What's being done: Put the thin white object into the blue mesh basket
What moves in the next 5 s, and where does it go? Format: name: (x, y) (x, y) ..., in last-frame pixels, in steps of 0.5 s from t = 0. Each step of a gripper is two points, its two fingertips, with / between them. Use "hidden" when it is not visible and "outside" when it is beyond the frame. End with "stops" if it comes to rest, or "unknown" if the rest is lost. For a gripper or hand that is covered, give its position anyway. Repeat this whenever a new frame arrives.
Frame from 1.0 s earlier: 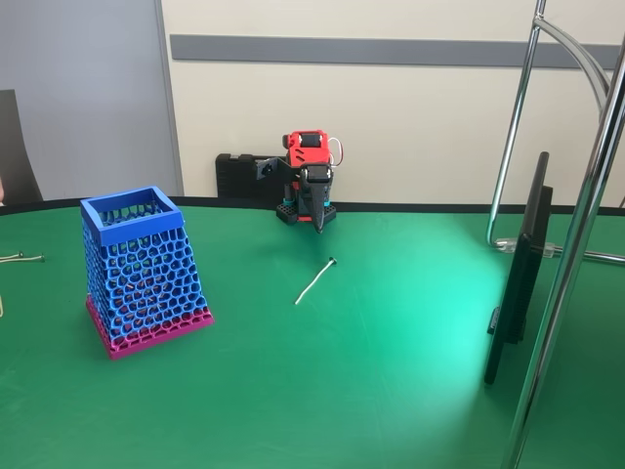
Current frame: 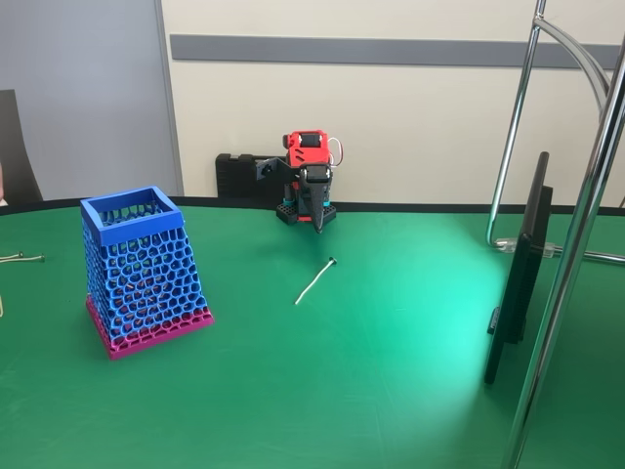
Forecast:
gripper: (318, 233)/(318, 233) (318, 233)/(318, 233) (319, 233)/(319, 233) (317, 234)/(317, 233) (317, 233)/(317, 233) (317, 235)/(317, 235) (315, 244)/(320, 245) (321, 252)/(333, 256) (322, 257)/(334, 262) (322, 262)/(335, 268) (323, 263)/(325, 264)

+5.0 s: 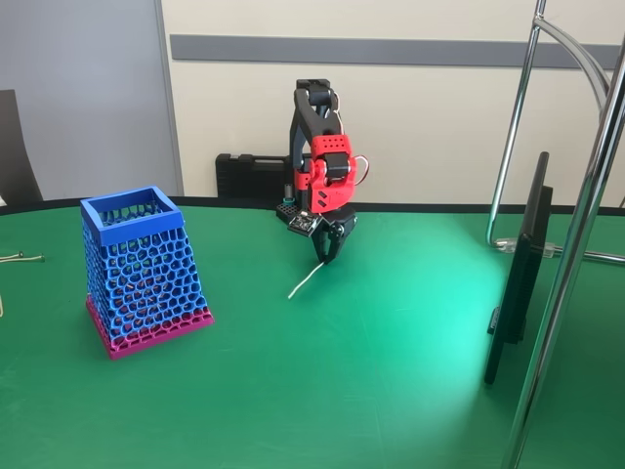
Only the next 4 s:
thin white wick with metal base: (309, 278) (313, 260) (243, 188) (185, 182) (159, 195) (139, 210) (132, 216) stops
gripper: (323, 263)/(325, 264) (337, 257)/(338, 257) (294, 196)/(294, 195) (200, 167)/(200, 166) (158, 171)/(149, 166) (161, 123)/(146, 108) (273, 153)/(269, 137) (302, 223)/(303, 215) (306, 235)/(306, 229)

